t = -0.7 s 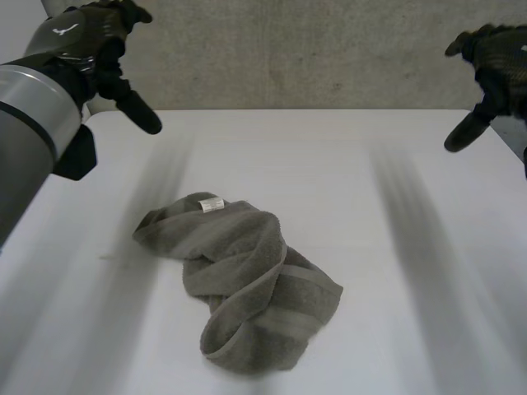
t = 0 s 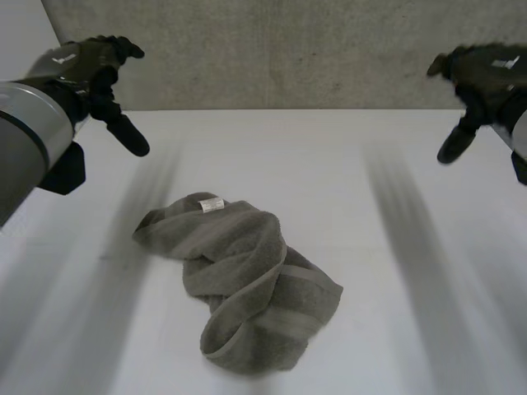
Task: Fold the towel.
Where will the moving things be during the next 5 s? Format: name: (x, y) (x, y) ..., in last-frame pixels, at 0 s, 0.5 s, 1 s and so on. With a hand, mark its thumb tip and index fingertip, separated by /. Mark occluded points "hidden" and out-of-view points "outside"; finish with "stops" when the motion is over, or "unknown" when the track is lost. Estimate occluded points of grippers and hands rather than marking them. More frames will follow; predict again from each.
gray towel: (245, 279) (246, 232) (248, 185) (249, 138) (257, 227) (252, 231) (252, 231) (252, 231) (252, 228) (253, 225) (254, 224)
left robot hand: (144, 151)/(142, 55) (146, 159)/(147, 83) (148, 167)/(152, 111) (150, 174)/(157, 138) (157, 273)/(170, 214) (173, 267)/(198, 200) (191, 271)/(228, 224) (186, 269)/(226, 231) (158, 260)/(188, 227) (136, 256)/(154, 229) (133, 258)/(151, 230)
right robot hand: (442, 160)/(429, 74) (419, 160)/(406, 92) (397, 161)/(383, 109) (374, 161)/(360, 127) (400, 262)/(375, 222) (384, 285)/(360, 237) (374, 302)/(351, 254) (374, 306)/(350, 255) (368, 300)/(348, 256) (365, 290)/(350, 255) (373, 281)/(358, 251)

